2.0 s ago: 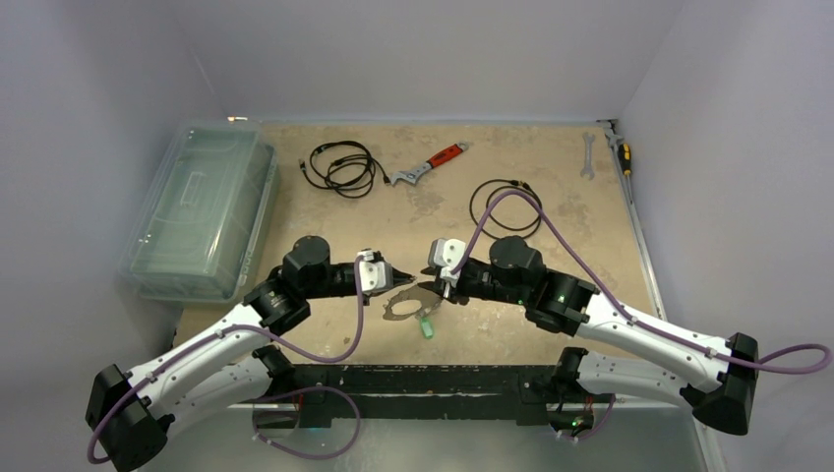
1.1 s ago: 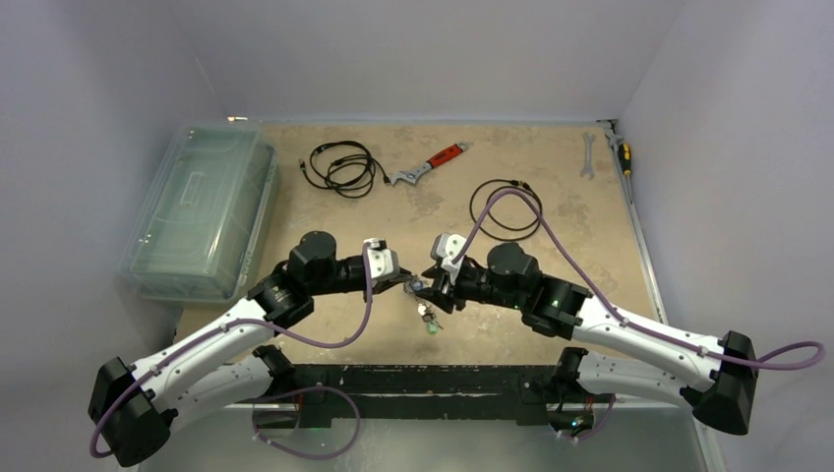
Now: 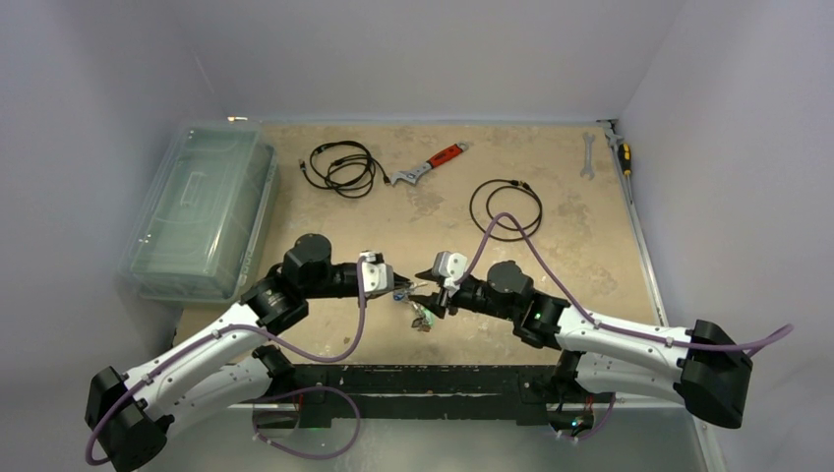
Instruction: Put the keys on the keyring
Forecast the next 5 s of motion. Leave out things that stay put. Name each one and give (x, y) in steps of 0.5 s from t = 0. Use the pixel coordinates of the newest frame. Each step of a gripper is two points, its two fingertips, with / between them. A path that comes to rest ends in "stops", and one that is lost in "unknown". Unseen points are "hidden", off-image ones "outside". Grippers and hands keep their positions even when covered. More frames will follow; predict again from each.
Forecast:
large flat metal keyring: (414, 297) (405, 306) (403, 305) (400, 304) (401, 310) stops
key with green tag: (426, 318) (420, 316) (417, 313) (414, 304) (408, 277) (400, 274) stops
key with blue tag: (399, 296) (386, 309) (382, 309) (379, 310) (371, 309) hidden hidden hidden hidden hidden hidden
key with black tag: (420, 323) (423, 323) (424, 321) (419, 321) (406, 337) (414, 356) stops
robot's left gripper: (410, 281)/(411, 283) (408, 288)/(408, 290) (408, 288)/(408, 290) (409, 281)/(409, 283) (405, 271)/(405, 273) (388, 250)/(398, 266) (355, 242)/(377, 256) (329, 233)/(356, 243) stops
robot's right gripper: (408, 295)/(415, 276) (411, 299)/(417, 278) (408, 302)/(413, 282) (407, 301)/(411, 287) (405, 302)/(409, 288) (412, 303)/(420, 289) (405, 346)/(419, 322) (413, 350)/(430, 343) (419, 352)/(433, 354) (418, 345)/(430, 349) (416, 342)/(426, 345)

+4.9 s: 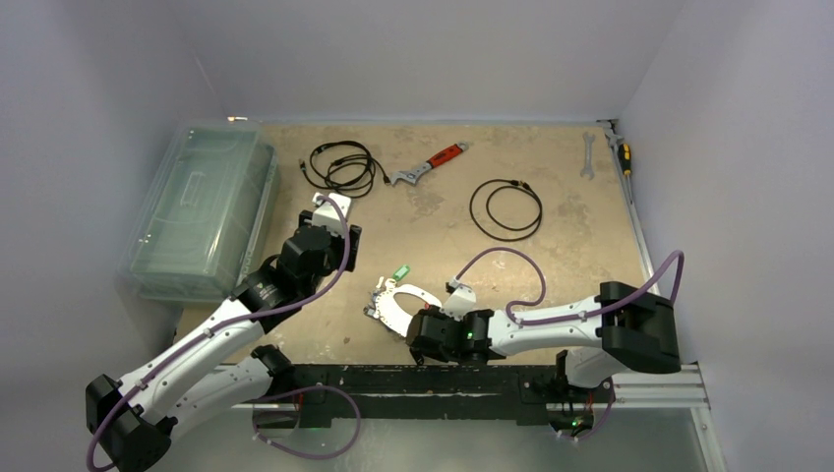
large flat metal keyring: (407, 312) (407, 308) (408, 304) (408, 303) (406, 301) (406, 300) (407, 299) (411, 292) (428, 273) (425, 253) (427, 254)
key with green tag: (400, 274) (400, 274) (400, 274) (400, 274) (400, 274) (400, 274) (400, 274) (403, 275) (417, 295) hidden hidden
key with blue tag: hidden (392, 327) (394, 327) (394, 327) (394, 326) (394, 326) (394, 325) (396, 310) (414, 292) (408, 267) hidden
key with black and white tag: (371, 310) (373, 312) (374, 313) (374, 313) (373, 311) (373, 310) (373, 310) (384, 304) (406, 291) (405, 265) hidden
robot's left gripper: (326, 231)/(354, 240) (327, 231)/(355, 240) (328, 232)/(356, 241) (329, 232)/(357, 241) (330, 233)/(358, 242) (331, 233)/(358, 242) (331, 233)/(358, 243) (353, 232)/(377, 247) (384, 252)/(399, 260) (415, 268)/(423, 281) (416, 254)/(427, 270)
robot's right gripper: (415, 341)/(426, 345) (423, 341)/(428, 343) (428, 333)/(435, 335) (430, 331)/(434, 332) (427, 331)/(430, 332) (430, 331)/(431, 331) (431, 328)/(431, 329) (430, 296)/(430, 296) (434, 252)/(434, 252) (429, 232)/(429, 232) (431, 232)/(431, 232)

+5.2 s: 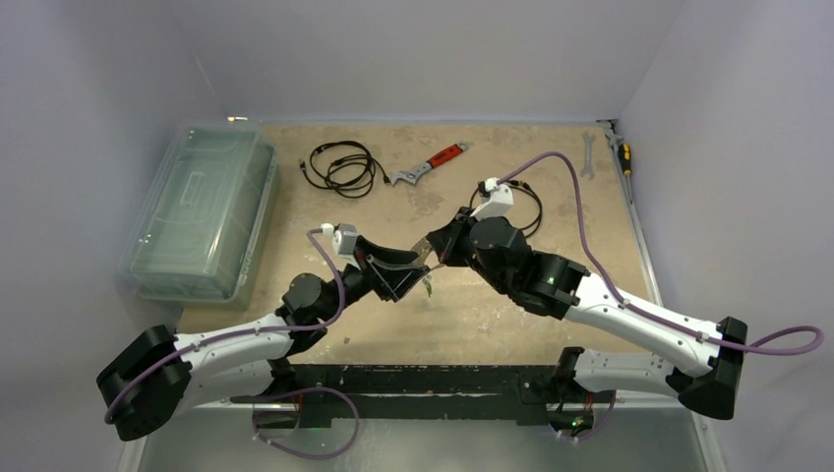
large flat metal keyring: (427, 256) (426, 260) (423, 264) (422, 265) (423, 265) (425, 265) (426, 269) (423, 280) (427, 286) stops
key with green tag: (427, 284) (424, 292) (422, 286) (421, 284) (420, 287) (415, 282) (413, 288) (425, 301) (429, 310) stops
key with blue tag: hidden hidden (407, 290) (407, 288) (404, 286) (401, 282) hidden (410, 306) (415, 309) stops
key with black and white tag: hidden hidden (403, 288) (402, 288) (401, 288) hidden hidden hidden (412, 311) stops
robot's left gripper: (418, 253)/(428, 266) (423, 250)/(430, 259) (427, 254)/(428, 255) (427, 252)/(428, 253) (423, 253)/(424, 254) (419, 252)/(420, 254) (406, 247)/(417, 260) (407, 246)/(428, 283) (420, 247)/(440, 280) stops
robot's right gripper: (430, 233)/(430, 233) (428, 238)/(428, 238) (428, 241)/(428, 241) (431, 242)/(431, 242) (431, 246)/(431, 246) (426, 252)/(426, 252) (430, 260)/(430, 260) (433, 258)/(433, 258) (434, 262)/(434, 262) stops

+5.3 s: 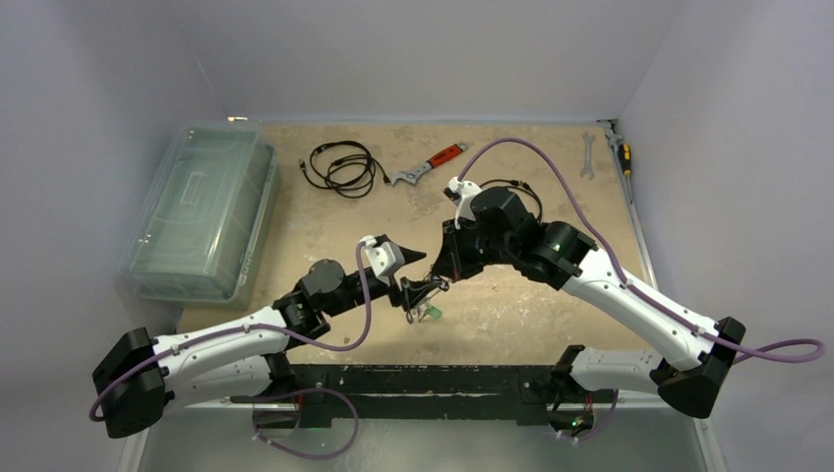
large flat metal keyring: (426, 289) (427, 286) (426, 283) (424, 281) (425, 276) (431, 273) (432, 272) (433, 271) (432, 273) (428, 277) (425, 281)
key with black and white tag: (410, 316) (408, 310) (406, 309) (405, 308) (408, 302) (410, 301) (411, 300) (413, 298) (411, 300) (406, 305) (401, 305)
robot's left gripper: (428, 256)/(441, 280) (436, 265)/(441, 276) (439, 270)/(440, 272) (430, 270)/(431, 272) (429, 260)/(430, 261) (427, 256)/(429, 257) (429, 249)/(431, 251) (430, 249)/(431, 251) (429, 250)/(430, 252) (431, 256)/(432, 258) (433, 264)/(434, 266)
robot's right gripper: (434, 268)/(434, 268) (435, 268)/(435, 268) (435, 267)/(435, 266) (421, 271)/(438, 263) (429, 249)/(444, 243) (421, 243)/(435, 237) (421, 246)/(428, 243) (419, 246)/(425, 243) (422, 245)/(422, 245) (428, 252)/(428, 252) (431, 262)/(431, 262)

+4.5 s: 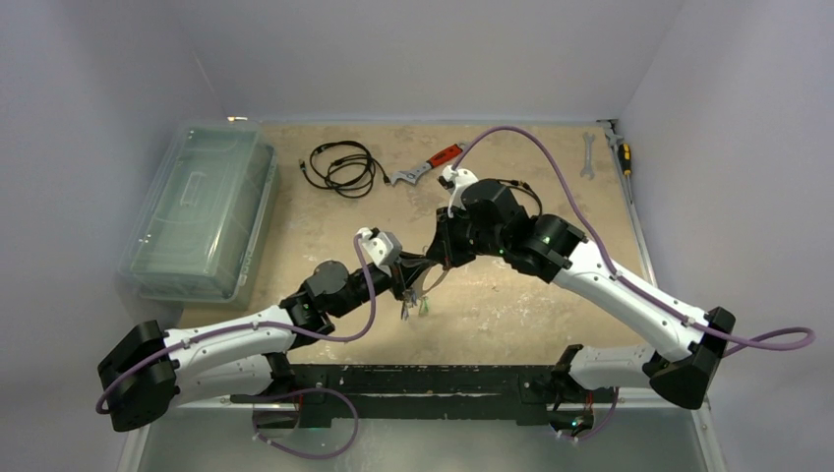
key with green tag: (424, 305) (421, 304) (424, 304) (427, 307) (425, 308) (426, 296) (433, 297) (441, 300) stops
key with blue tag: (410, 303) (404, 310) (407, 304) (410, 308) (408, 314) hidden hidden hidden (433, 313) stops
key with black tag: (446, 266) (448, 273) (451, 276) (454, 280) (456, 285) (457, 285) hidden hidden hidden hidden hidden
key with black and white tag: (405, 305) (400, 305) (400, 304) (407, 304) hidden hidden hidden hidden (428, 305) stops
robot's left gripper: (431, 256)/(432, 258) (433, 264)/(434, 266) (432, 264)/(435, 269) (430, 263)/(437, 279) (428, 269)/(432, 279) (431, 276)/(432, 279) (432, 275)/(433, 277) (435, 267)/(436, 268) (441, 260)/(443, 261) stops
robot's right gripper: (428, 253)/(428, 253) (431, 263)/(431, 263) (432, 267)/(432, 267) (435, 275)/(435, 275) (436, 281)/(437, 281) (437, 284)/(437, 284) (424, 283)/(442, 272) (441, 257)/(462, 247) (437, 246)/(450, 241) (435, 247)/(445, 243) (440, 248)/(440, 248)

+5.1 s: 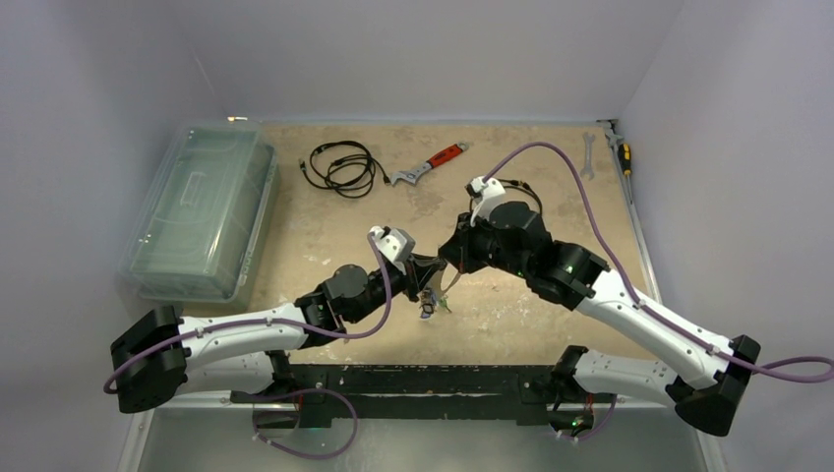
large flat metal keyring: (440, 276) (436, 272) (432, 267) (428, 264) (424, 262) (421, 260) (420, 259) (424, 264) (437, 272) (455, 276) (464, 279)
key with green tag: (443, 303) hidden hidden hidden hidden hidden hidden hidden hidden (456, 304) (485, 312)
key with blue tag: (426, 313) hidden hidden hidden hidden hidden hidden hidden hidden hidden (463, 317)
key with black tag: hidden hidden (455, 263) (455, 267) (457, 272) (456, 276) (456, 275) (462, 270) (463, 272) stops
robot's left gripper: (441, 258)/(443, 260) (438, 258)/(440, 260) (437, 259)/(438, 261) (436, 263)/(437, 265) (438, 266)/(438, 268) (436, 274)/(436, 276) (438, 273)/(438, 275) (440, 268)/(441, 270) (435, 250)/(449, 284) (427, 256)/(440, 283) (440, 266)/(443, 273)
robot's right gripper: (440, 249)/(440, 249) (437, 255)/(437, 254) (440, 258)/(440, 257) (439, 265)/(440, 265) (442, 270)/(442, 269) (440, 278)/(440, 278) (443, 282)/(443, 282) (442, 266)/(442, 266) (442, 260)/(442, 260) (440, 253)/(440, 253) (439, 253)/(439, 253)

